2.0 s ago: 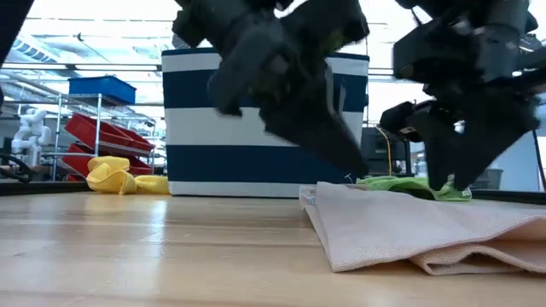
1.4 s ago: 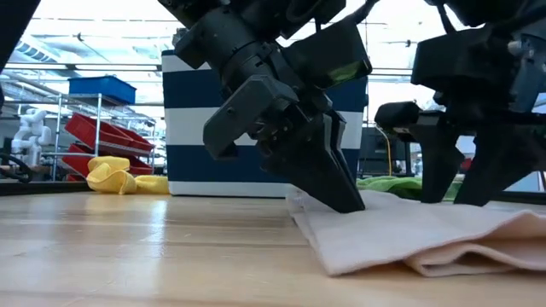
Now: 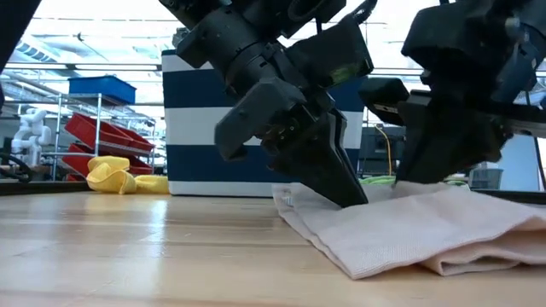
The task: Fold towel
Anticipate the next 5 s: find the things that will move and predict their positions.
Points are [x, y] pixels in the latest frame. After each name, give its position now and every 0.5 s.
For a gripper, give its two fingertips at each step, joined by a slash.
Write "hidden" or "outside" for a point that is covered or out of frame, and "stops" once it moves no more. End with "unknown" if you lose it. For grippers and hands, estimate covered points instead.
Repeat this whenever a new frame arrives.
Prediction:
pink towel: [425, 230] [469, 200] [471, 211] [474, 212] [477, 213] [478, 213] [478, 213] [487, 212] [508, 209] [517, 203] [517, 203]
robot's left gripper: [364, 195]/[362, 198] [380, 132]/[379, 134] [378, 135]/[377, 136] [379, 136]/[379, 137] [376, 140]/[376, 141] [377, 140]/[377, 140] [376, 139]/[376, 140] [372, 143]/[370, 145] [367, 147]/[366, 149] stops
robot's right gripper: [397, 194]/[396, 194] [448, 146]/[446, 146] [475, 172]/[449, 165] [463, 163]/[438, 158] [538, 211]/[500, 206] [479, 144]/[452, 144] [466, 177]/[436, 174] [478, 224]/[451, 219] outside/[539, 232] outside [441, 140]/[432, 139]

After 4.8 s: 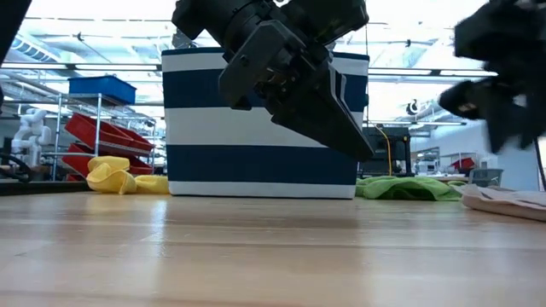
pink towel: [517, 203] [517, 203] [517, 203] [517, 203] [517, 203] [517, 203] [507, 203] stops
green towel: [411, 188] [411, 188] [411, 188] [411, 188] [412, 189] [415, 191] [403, 170] [398, 166] [388, 158] [384, 153] [382, 149]
robot's left gripper: [369, 146]/[367, 148] [371, 145]/[369, 146] [370, 145]/[369, 146] [370, 145]/[368, 147] [368, 147]/[366, 148] [363, 147]/[363, 150] [372, 128]/[373, 132] [358, 113]/[359, 120] [348, 110]/[349, 117] [341, 93]/[344, 117] [336, 85]/[339, 105]
robot's right gripper: [519, 150]/[495, 154] [407, 134]/[402, 130] [394, 171]/[392, 164] [404, 194]/[402, 187] [407, 195]/[407, 195] [419, 206]/[419, 206] [395, 150]/[395, 150] [394, 142]/[394, 142] [379, 116]/[379, 116] [382, 110]/[382, 110] [382, 89]/[382, 89]

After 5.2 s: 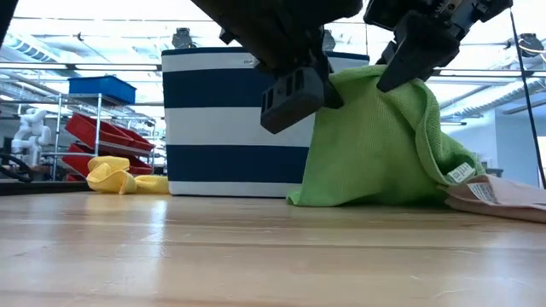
green towel: [381, 147] [381, 147] [380, 145] [380, 146] [381, 147] [381, 146] [372, 157] [362, 167] [354, 172] stops
robot's left gripper: [338, 82]/[340, 98] [326, 70]/[328, 86] [335, 53]/[337, 70] [339, 66]/[340, 74] [342, 73]/[342, 81] [342, 75]/[343, 83] [331, 78]/[331, 78] [287, 114]/[287, 114] [286, 117]/[286, 117] stops
robot's right gripper: [379, 91]/[379, 91] [374, 94]/[374, 94] [374, 94]/[374, 94] [373, 91]/[373, 91] [373, 91]/[373, 91] [371, 89]/[371, 89] [389, 112]/[385, 115] [446, 129]/[424, 134] [452, 183]/[437, 179] [429, 186]/[416, 180] [426, 190]/[413, 185]

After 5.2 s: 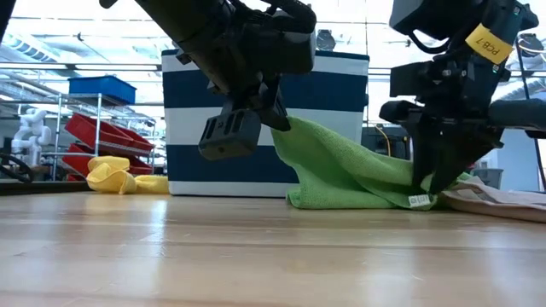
pink towel: [505, 202] [506, 202] [504, 197] [502, 201] [504, 200] [506, 201] [515, 208] hidden hidden hidden hidden
green towel: [357, 173] [357, 173] [353, 173] [376, 125] [381, 93] [377, 95] [378, 99] [372, 106] [362, 137] [348, 147] [383, 110]
robot's left gripper: [287, 120]/[287, 120] [287, 120]/[287, 120] [289, 118]/[289, 118] [308, 60]/[308, 60] outside outside outside outside outside [246, 14]/[246, 14] outside
robot's right gripper: [434, 193]/[420, 189] [441, 195]/[432, 192] [418, 177]/[418, 177] outside outside outside outside outside outside [380, 9]/[380, 9] outside

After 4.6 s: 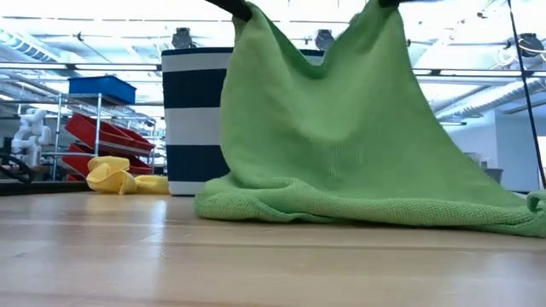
green towel: [346, 147] [392, 101] [355, 105] [374, 161] [370, 179] [366, 183] [369, 184] [372, 183] [374, 178] [378, 181] [380, 182]
robot's left gripper: [249, 13]/[249, 13] outside outside [262, 23]/[262, 23] [263, 70]/[263, 70] [274, 56]/[274, 56] [266, 80]/[266, 80] [289, 72]/[289, 72] [271, 68]/[271, 68] [245, 110]/[245, 110] [238, 78]/[238, 78]
robot's right gripper: [380, 2]/[380, 2] outside outside outside [433, 49]/[433, 49] [404, 68]/[404, 68] [429, 64]/[429, 64] [433, 68]/[432, 68] [503, 28]/[503, 28] outside outside

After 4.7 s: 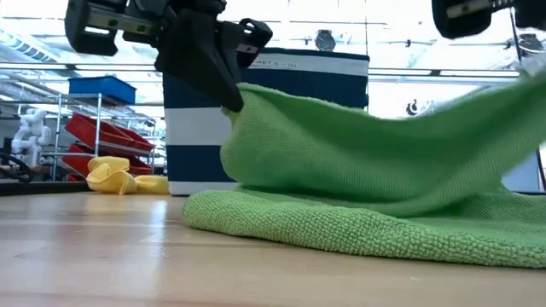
green towel: [380, 182] [380, 182] [380, 182] [375, 194] [371, 203] [364, 213] [363, 215] [363, 215] [365, 215] [369, 216] [374, 213]
robot's left gripper: [244, 100]/[244, 100] [228, 81]/[228, 81] [216, 115]/[213, 115] [225, 154]/[204, 150] [224, 151]/[188, 137] [188, 167]/[149, 155] [255, 143]/[235, 140] [268, 153]/[259, 156] [261, 161]/[252, 166] [261, 161]/[251, 166] [264, 163]/[257, 167]
robot's right gripper: outside outside outside outside outside outside/[531, 99] [463, 111]/[431, 114] [467, 177]/[446, 175] [492, 187]/[475, 184] [496, 207]/[495, 207] [473, 177]/[473, 177]

